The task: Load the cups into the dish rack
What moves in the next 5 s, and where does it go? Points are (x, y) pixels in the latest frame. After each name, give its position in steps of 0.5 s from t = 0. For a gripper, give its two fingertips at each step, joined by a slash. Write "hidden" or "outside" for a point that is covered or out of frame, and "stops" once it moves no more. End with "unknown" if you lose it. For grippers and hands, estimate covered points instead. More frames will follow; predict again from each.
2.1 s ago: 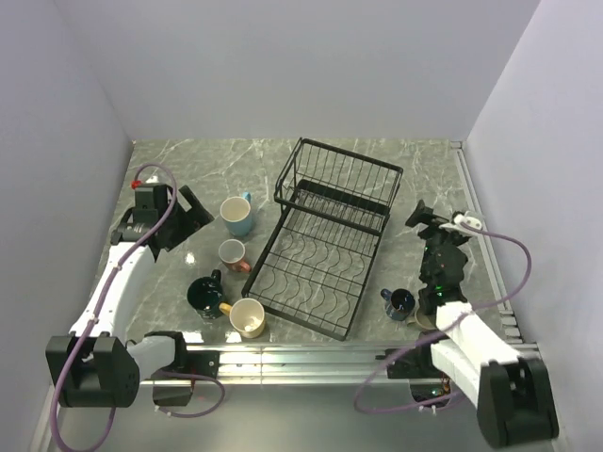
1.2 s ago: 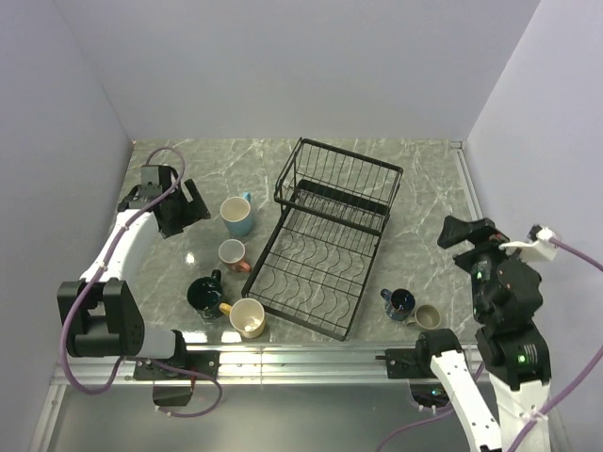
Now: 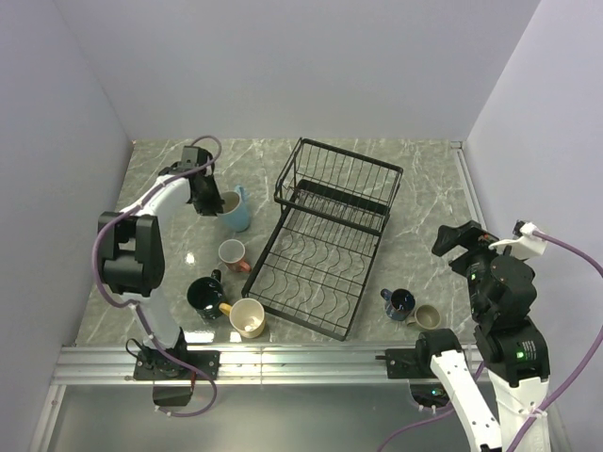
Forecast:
light blue mug: (234, 210) (218, 197) (224, 188) (209, 180) (200, 172) (192, 162) (186, 149) (187, 147) (188, 147) (189, 142) (190, 134)
robot's left gripper: (219, 214)/(221, 213) (213, 195)/(214, 193) (224, 198)/(224, 196) (214, 186)/(213, 185) (208, 174)/(207, 174) (204, 167)/(203, 166) (198, 155)/(197, 154) (203, 154)/(202, 153) (203, 153)/(202, 152) (203, 144)/(201, 143) (204, 142)/(202, 140)
robot's right gripper: (443, 226)/(475, 243) (425, 204)/(456, 217) (285, 184)/(314, 187) (251, 204)/(274, 211) (217, 176)/(239, 184) (211, 160)/(231, 166) (195, 147)/(218, 152) (184, 137)/(206, 142) (183, 130)/(203, 136) (179, 132)/(199, 139) (181, 128)/(200, 136)

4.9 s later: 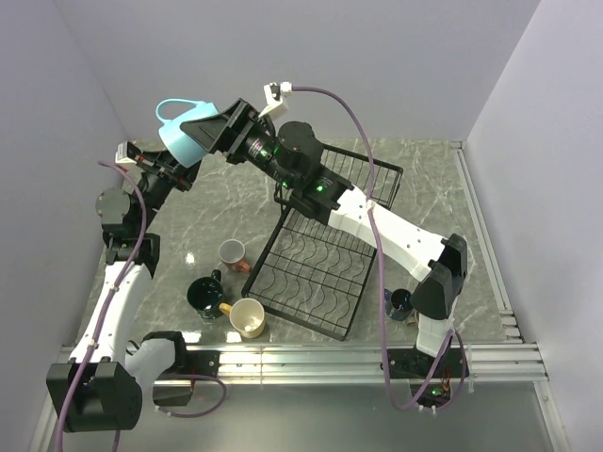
light blue mug: (189, 133) (191, 137) (204, 141) (222, 146) (248, 185) (274, 227) (299, 250) (300, 249) (305, 241) (301, 229) (310, 230)
robot's left gripper: (204, 142)/(203, 140) (207, 147)/(205, 144) (219, 169)/(211, 155) (220, 188)/(214, 164) (207, 219)/(212, 195) (194, 228)/(206, 205) (192, 238)/(207, 216) (189, 247)/(204, 226) (187, 256)/(204, 237) (185, 261)/(203, 242) (188, 264)/(205, 245)
robot's right gripper: (181, 128)/(201, 136) (186, 127)/(205, 138) (194, 142)/(215, 150) (214, 138)/(236, 145) (238, 149)/(263, 153) (260, 236)/(289, 225) (287, 253)/(319, 249) (284, 253)/(314, 255) (293, 239)/(320, 245) (292, 220)/(316, 232) (302, 221)/(327, 233)

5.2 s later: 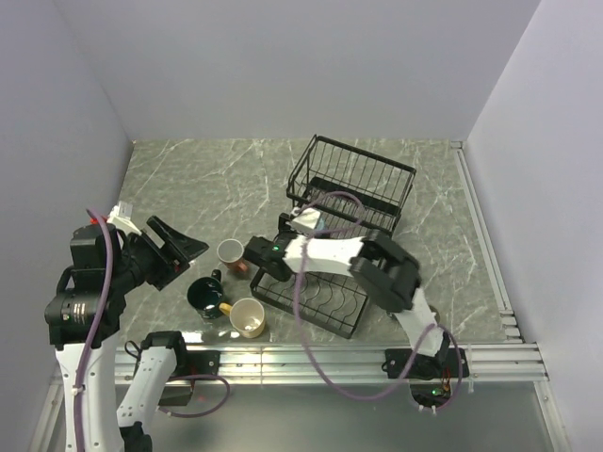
salmon pink mug: (232, 255) (232, 255) (232, 255) (232, 255) (232, 255) (232, 255) (231, 253) (238, 227) (251, 194) (247, 186) (242, 180)
robot's left gripper: (188, 263)/(205, 244) (188, 261)/(206, 242) (189, 258)/(207, 239) (185, 254)/(203, 235) (190, 254)/(208, 235) (206, 257)/(223, 246) (213, 255)/(222, 250) (218, 248)/(219, 247) (242, 204)/(242, 203) (243, 188)/(243, 187) (240, 186)/(239, 185)
robot's right gripper: (302, 225)/(328, 235) (294, 227)/(323, 231) (294, 222)/(325, 227) (282, 252)/(317, 251) (246, 295)/(280, 276) (279, 260)/(309, 241) (301, 257)/(330, 241) (307, 248)/(338, 236) (279, 185)/(302, 193) (272, 190)/(288, 205) (258, 167)/(267, 185)

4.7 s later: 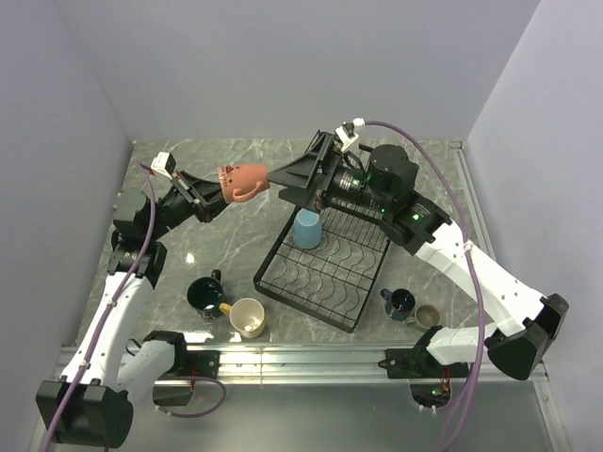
salmon pink mug: (243, 182) (241, 179) (252, 181) (254, 180) (252, 176) (253, 177) (251, 178) (265, 174) (327, 153) (399, 156) (394, 179)
robot's left gripper: (240, 187)/(240, 187) (240, 185)/(239, 184) (250, 185)/(250, 184) (249, 184)/(249, 183) (246, 180)/(246, 179) (246, 181)/(246, 180) (246, 182)/(246, 181) (245, 197)/(249, 189) (241, 206)/(248, 195) (232, 216)/(243, 206) (231, 224)/(242, 214)
robot's right gripper: (269, 176)/(279, 193) (257, 165)/(266, 185) (250, 161)/(258, 180) (248, 164)/(256, 181) (253, 170)/(261, 186) (248, 166)/(257, 184) (249, 166)/(256, 180) (257, 165)/(266, 178) (326, 142)/(337, 154) (398, 145)/(423, 152) (389, 170)/(414, 174)

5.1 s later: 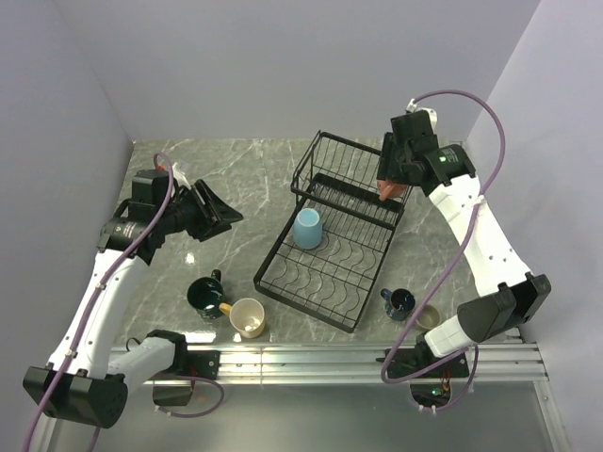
salmon pink mug: (393, 185) (391, 187) (384, 196) (384, 198) (384, 197) (384, 193) (384, 192) (384, 191) (384, 191) (384, 191) hidden
yellow mug: (246, 317) (246, 317) (246, 317) (246, 317) (246, 317) (246, 317) (246, 317) (245, 317) (243, 311) (251, 282) (259, 245)
robot's left gripper: (230, 226)/(241, 217) (229, 230)/(240, 221) (229, 232)/(240, 222) (230, 231)/(240, 222) (228, 233)/(240, 223) (226, 243)/(238, 235) (244, 294)/(259, 288) (251, 313)/(267, 310) (256, 318)/(259, 318) (267, 282)/(270, 281) (262, 234)/(262, 234)
robot's right gripper: (387, 174)/(412, 177) (385, 177)/(411, 177) (377, 189)/(403, 187) (377, 192)/(401, 190) (370, 191)/(406, 191) (394, 166)/(435, 170) (404, 170)/(446, 178) (401, 174)/(443, 180) (399, 175)/(441, 180) (353, 181)/(393, 175) (257, 239)/(283, 222)

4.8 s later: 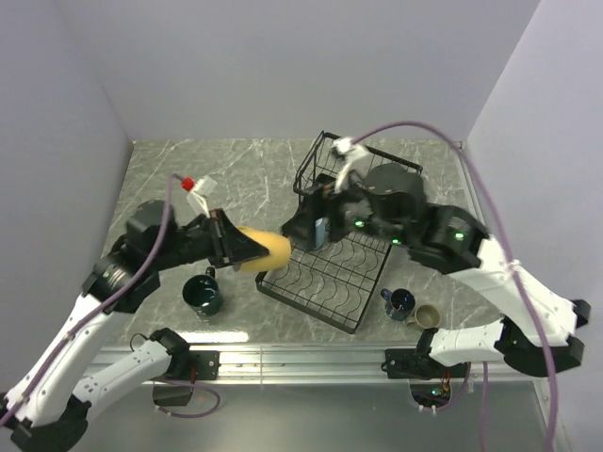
yellow mug: (260, 250) (257, 238) (254, 227) (253, 218) (253, 215) (253, 214) (256, 216) (278, 220) (306, 247) (336, 251) (335, 249)
robot's left gripper: (266, 250)/(267, 249) (255, 221)/(255, 221) (252, 224)/(250, 224) (252, 220)/(250, 220) (251, 218)/(250, 218) (253, 218)/(252, 218) (253, 215)/(251, 216) (252, 221)/(253, 221) (240, 232)/(252, 230) (242, 235)/(257, 228) (237, 235)/(254, 228)
robot's right gripper: (283, 227)/(312, 211) (252, 221)/(279, 205) (277, 199)/(300, 188) (263, 214)/(280, 208) (263, 215)/(274, 212) (254, 210)/(267, 209) (253, 208)/(265, 207) (277, 212)/(293, 211) (291, 238)/(322, 235) (330, 244)/(360, 245) (325, 239)/(353, 241)

